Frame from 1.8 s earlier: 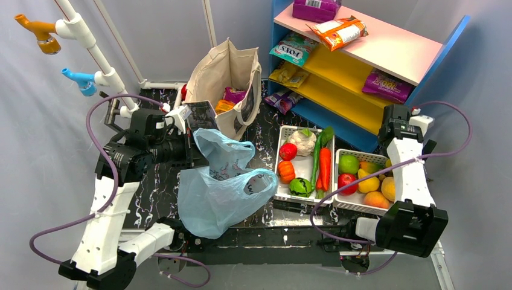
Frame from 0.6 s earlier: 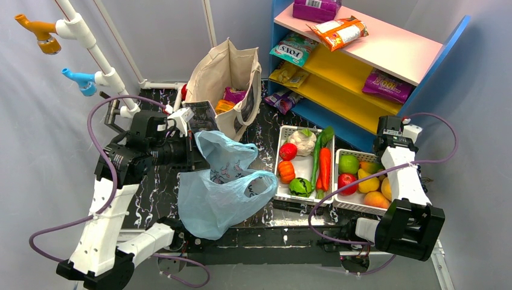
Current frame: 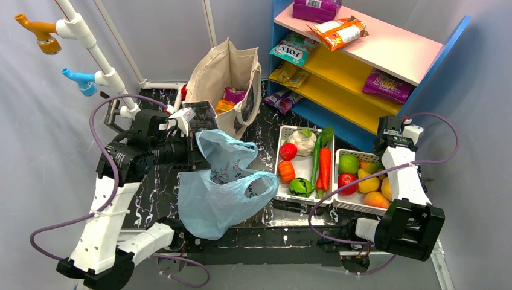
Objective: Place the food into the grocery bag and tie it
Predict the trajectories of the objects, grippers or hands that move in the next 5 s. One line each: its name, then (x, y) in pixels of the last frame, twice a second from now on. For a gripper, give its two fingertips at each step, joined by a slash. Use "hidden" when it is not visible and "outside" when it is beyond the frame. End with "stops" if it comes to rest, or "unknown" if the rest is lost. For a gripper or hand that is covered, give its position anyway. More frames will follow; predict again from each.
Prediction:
brown longan bunch: hidden hidden hidden hidden (371, 152) (345, 154) (316, 147) (286, 127) (251, 120) (222, 136) (215, 152)
robot's left gripper: (211, 166)/(211, 166) (210, 167)/(210, 167) (210, 168)/(210, 168) (212, 166)/(212, 166) (215, 165)/(215, 165) (216, 163)/(216, 163) (218, 160)/(218, 160) (223, 150)/(223, 150) (225, 146)/(225, 146) (219, 154)/(219, 154) (212, 166)/(212, 166)
robot's right gripper: (395, 170)/(403, 174) (395, 174)/(401, 177) (401, 170)/(401, 170) (402, 153)/(402, 153) (384, 148)/(384, 148) (352, 150)/(352, 150) (322, 140)/(322, 140) (296, 110)/(296, 110) (252, 114)/(252, 114) (228, 132)/(228, 132) (224, 146)/(225, 146)

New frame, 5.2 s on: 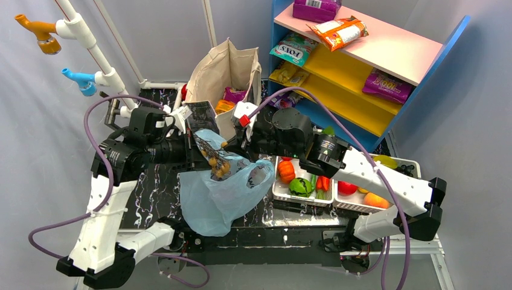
light blue plastic grocery bag: (223, 185) (223, 185) (222, 185) (222, 185) (222, 186) (222, 188) (223, 187) (229, 174) (234, 164) stops
brown longan bunch: (214, 159) (229, 172) (230, 175) hidden hidden hidden (209, 186) (210, 185) (213, 174) stops
red pomegranate: hidden hidden hidden hidden hidden hidden (217, 194) (224, 183) (226, 177) stops
robot's left gripper: (212, 166)/(212, 166) (210, 166)/(210, 166) (211, 163)/(211, 163) (210, 163)/(210, 163) (210, 162)/(210, 162) (209, 162)/(209, 162) (207, 171)/(207, 171) (195, 189)/(195, 189) (197, 180)/(197, 180) (205, 166)/(205, 166) (208, 163)/(208, 163)
robot's right gripper: (224, 146)/(225, 146) (240, 181)/(240, 181) (240, 186)/(240, 186) (231, 194)/(231, 193) (219, 194)/(222, 169) (239, 173)/(250, 152) (226, 163)/(241, 145) (228, 128)/(228, 128) (231, 118)/(237, 112) (266, 114)/(280, 107) (332, 133)/(348, 135)

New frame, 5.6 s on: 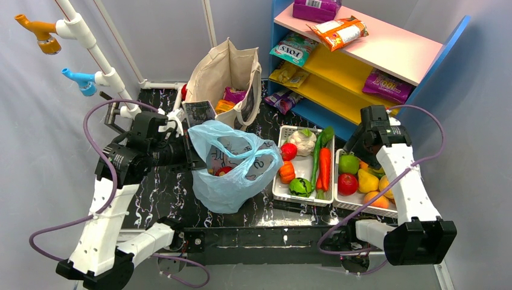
green apple: (348, 164) (348, 164) (348, 165) (347, 166) (347, 166) (349, 161) (348, 162) (347, 164) (347, 165) (349, 158) (346, 142)
robot's right gripper: (350, 153)/(369, 166) (345, 152)/(362, 165) (342, 159)/(359, 171) (341, 161)/(356, 172) (342, 161)/(356, 171) (348, 155)/(357, 162) (343, 152)/(360, 164) (341, 158)/(356, 168) (342, 158)/(356, 167) (346, 150)/(361, 161) (341, 129)/(356, 140)

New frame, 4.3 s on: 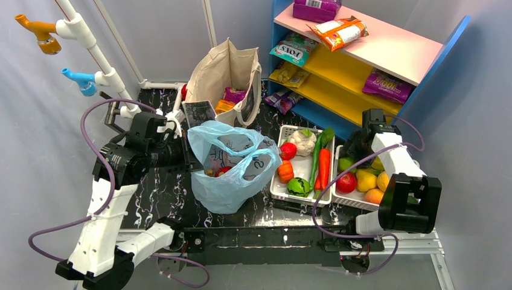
green apple: (347, 164) (351, 150) (339, 132) (299, 117) (248, 131) (227, 142) (213, 150) (216, 158) hidden hidden hidden
robot's left gripper: (203, 167)/(203, 167) (204, 166)/(204, 166) (205, 165)/(205, 165) (209, 161)/(209, 161) (211, 158)/(211, 158) (209, 160)/(209, 160) (206, 163)/(206, 163) (207, 163)/(207, 163) (209, 162)/(209, 162) stops
robot's right gripper: (343, 158)/(357, 167) (347, 143)/(362, 154) (334, 126)/(349, 135) (294, 115)/(308, 115) (235, 141)/(247, 132) (214, 153)/(224, 141) (210, 157)/(220, 143) (215, 169)/(227, 152) (210, 163)/(224, 145) (243, 134)/(266, 126) (277, 128)/(300, 134)

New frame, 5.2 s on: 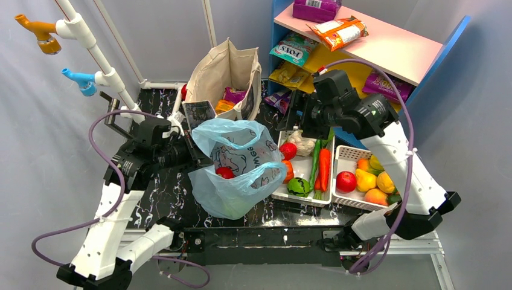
light blue plastic grocery bag: (235, 167) (234, 166) (230, 169) (230, 166) (229, 164) (230, 165) (231, 167) (230, 167) (229, 166) (226, 166) (221, 184)
red pomegranate: (224, 177) (224, 177) (223, 177) (223, 177) (232, 177) (243, 178) (243, 179) (243, 179) (243, 178) (238, 177) (229, 186)
robot's left gripper: (213, 162)/(213, 162) (211, 159)/(211, 159) (210, 174)/(210, 174) (212, 172)/(212, 172) (193, 159)/(206, 156) (190, 156)/(205, 155) (193, 147)/(207, 147) (204, 140)/(213, 140) (212, 139)/(212, 139) (210, 143)/(210, 143) (223, 154)/(223, 154)
robot's right gripper: (278, 127)/(301, 135) (271, 144)/(291, 161) (249, 152)/(266, 175) (255, 163)/(255, 163) (254, 142)/(254, 142) (255, 146)/(255, 146) (254, 155)/(254, 155) (256, 156)/(256, 156) (256, 153)/(256, 153) (236, 135)/(236, 135) (222, 168)/(222, 168)

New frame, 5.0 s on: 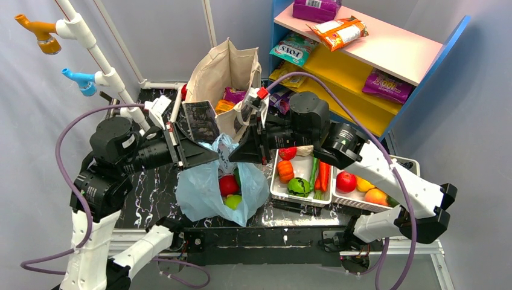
light blue plastic grocery bag: (221, 184) (220, 199) (217, 202) stops
green apple: (233, 203) (230, 220) (226, 221) (225, 222) stops
red pomegranate: (229, 186) (227, 203) (224, 203) (222, 203) (221, 203) (220, 203) (218, 204) (213, 207) stops
robot's left gripper: (218, 155)/(218, 155) (226, 158)/(226, 158) (215, 174)/(219, 174) (197, 167)/(209, 170) (184, 171)/(188, 172) (190, 179)/(196, 182) (191, 170)/(197, 178) (195, 163)/(203, 174) (202, 158)/(211, 171) (212, 161)/(214, 165) (214, 165)/(214, 165)
robot's right gripper: (228, 158)/(228, 158) (216, 177)/(216, 177) (213, 176)/(213, 176) (209, 180)/(209, 180) (206, 182)/(206, 182) (207, 183)/(207, 183) (206, 184)/(206, 184) (202, 183)/(202, 183) (203, 181)/(203, 181) (205, 181)/(205, 181) (208, 180)/(207, 178)

